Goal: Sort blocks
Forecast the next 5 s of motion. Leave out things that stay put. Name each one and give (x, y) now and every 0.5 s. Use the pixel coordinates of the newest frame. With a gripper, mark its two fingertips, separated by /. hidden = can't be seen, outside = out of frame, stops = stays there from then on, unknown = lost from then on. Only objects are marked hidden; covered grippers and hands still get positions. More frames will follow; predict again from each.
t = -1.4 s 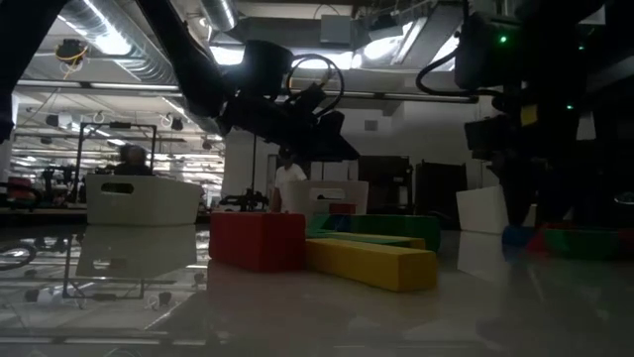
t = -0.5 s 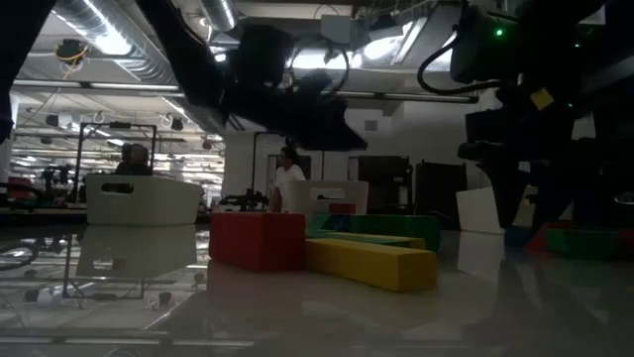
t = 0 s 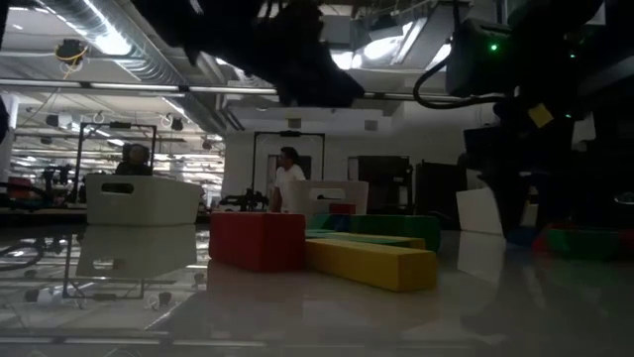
flat blue block: hidden hidden hidden hidden hidden hidden hidden (303, 147) (308, 139) (310, 134) hidden
robot's left gripper: (350, 102)/(360, 94) (290, 132)/(293, 120) (255, 157)/(258, 147) (253, 161)/(258, 151) (243, 215)/(247, 217) (241, 232)/(246, 236) (240, 231)/(242, 232) (274, 169)/(276, 167) (310, 134)/(315, 132) (299, 141)/(304, 139) (306, 143)/(313, 141)
robot's right gripper: (540, 249)/(510, 241) (463, 195)/(445, 187) (354, 132)/(350, 125) (334, 151)/(336, 144) (328, 148)/(328, 142) (346, 155)/(342, 153) (388, 146)/(385, 159) (402, 162)/(412, 179) (401, 185)/(412, 196) (410, 235)/(421, 238) (406, 233)/(417, 236)

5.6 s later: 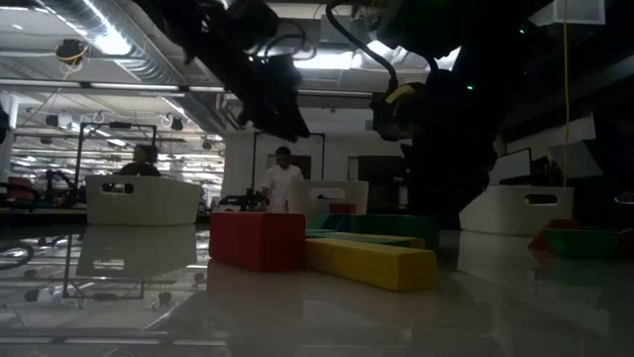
blue rectangular block: hidden hidden (365, 154) (333, 124) hidden hidden hidden hidden hidden hidden hidden
large red block: (258, 241) (258, 241) (258, 241) (258, 241) (258, 241) (258, 241) (255, 241) (253, 241) (253, 239) (241, 212) (180, 79)
robot's left gripper: (296, 139)/(307, 136) (249, 133)/(253, 120) (216, 119)/(204, 101) (190, 102)/(164, 76) (216, 79)/(189, 50) (234, 95)/(207, 67) (272, 139)/(230, 127) (263, 241)/(216, 252) (251, 250)/(223, 257) (257, 238)/(229, 245) (186, 113)/(143, 103)
robot's right gripper: (408, 233)/(417, 237) (415, 229)/(421, 231) (364, 130)/(367, 129) (339, 141)/(342, 138) (330, 140)/(336, 141) (329, 139)/(338, 142) (331, 141)/(339, 143) (365, 118)/(372, 124) (409, 77)/(408, 90) (398, 24)/(413, 51) (381, 117)/(408, 136)

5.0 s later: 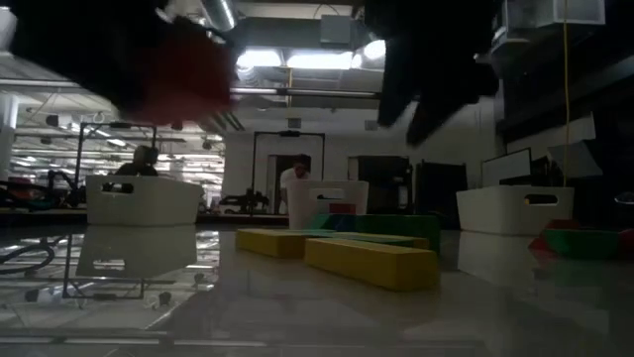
large green block: (395, 232) (395, 232) (395, 232) (397, 233) (395, 215) (397, 137) (416, 17) hidden hidden hidden hidden
yellow rectangular block: (275, 243) (275, 243) (275, 243) (275, 243) (252, 244) stops
long flat green block: (353, 245) (353, 245) (353, 245) (353, 245) (338, 246) stops
robot's left gripper: (186, 113)/(143, 103) outside outside outside outside outside (185, 7)/outside (295, 41)/(277, 19) (344, 97)/(331, 87) (372, 138)/(365, 139) (356, 172)/(343, 174)
robot's right gripper: (381, 117)/(408, 136) (398, 175)/(423, 187) (375, 166)/(403, 182) (381, 233)/(406, 235) (388, 232)/(391, 232) (383, 145)/(387, 146) (444, 4)/(445, 9) outside outside outside outside

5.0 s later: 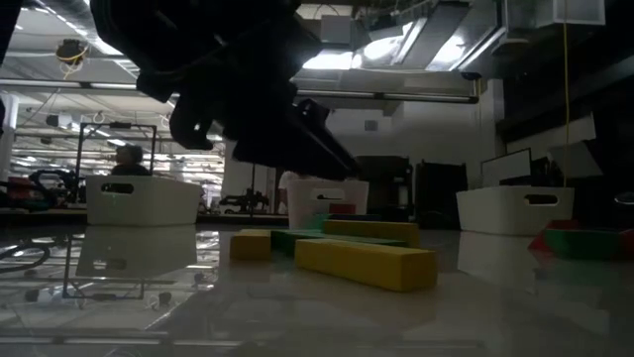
flat yellow block: (371, 235) (371, 235) (372, 235) (373, 235) (373, 235) (380, 225) (423, 166) (456, 93) (465, 74) (468, 70) (471, 66)
robot's left gripper: (356, 172)/(343, 174) (354, 177)/(341, 180) (376, 151)/(367, 151) (377, 178)/(366, 180) (370, 228)/(359, 234) (362, 235)/(358, 237) (414, 168)/(412, 168) (448, 81)/(448, 79) (451, 75)/(451, 74) (455, 68)/(456, 66) (457, 64)/(458, 62)
robot's right gripper: outside outside outside outside outside outside outside (493, 11)/(493, 16) (474, 38)/(468, 48) (472, 50)/(468, 61) (471, 54)/(469, 57)

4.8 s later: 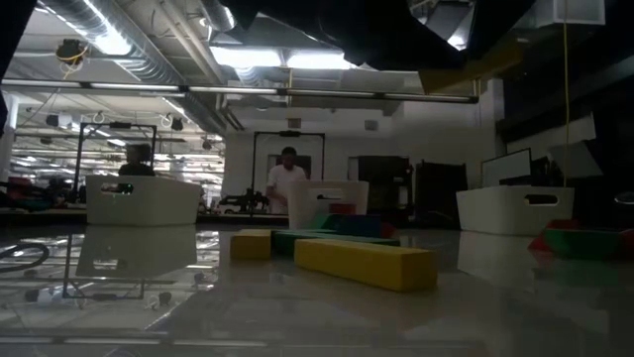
flat yellow block: (471, 66) (472, 66) (473, 65) (471, 66) (467, 83) (485, 118) (525, 151) (529, 186) (530, 201) stops
robot's left gripper: (457, 64)/(458, 62) (460, 60)/(461, 58) (462, 55)/(463, 54) (462, 54)/(463, 52) (440, 73)/(443, 73) (313, 97)/(308, 93) (299, 132)/(297, 131) (324, 158)/(325, 158) (310, 216)/(319, 218) (311, 218)/(321, 220) (314, 235)/(324, 238)
robot's right gripper: (472, 52)/(468, 59) (472, 53)/(469, 58) (472, 54)/(470, 57) (475, 54)/(472, 57) (457, 74)/(454, 76) (467, 108)/(465, 106) (526, 151)/(527, 148) (494, 168)/(497, 164) (493, 177)/(498, 168) stops

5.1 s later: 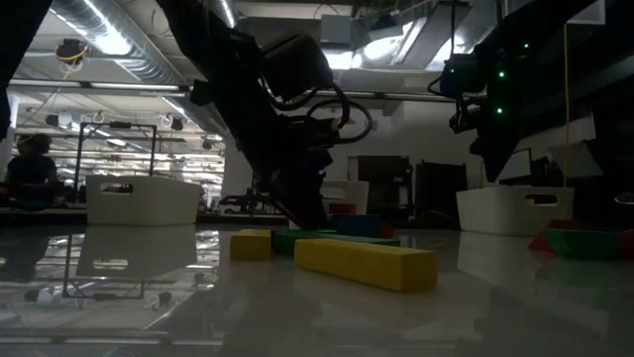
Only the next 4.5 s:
small green block: (325, 224) (321, 222) (335, 110) (346, 80) (358, 52) (359, 32) (359, 27) (367, 84) (377, 156) (387, 227)
robot's left gripper: (314, 235)/(323, 238) (314, 226)/(319, 229) (336, 122)/(339, 113) (346, 90)/(349, 75) (363, 57)/(365, 36) (367, 32)/(366, 7) (369, 22)/outside (369, 22)/outside (370, 21)/outside (372, 26)/outside
robot's right gripper: (489, 178)/(495, 170) (495, 181)/(500, 173) (464, 157)/(465, 157) (389, 33)/(378, 41) (361, 26)/(356, 24) (364, 21)/(354, 14) (363, 6)/(351, 1) outside outside outside

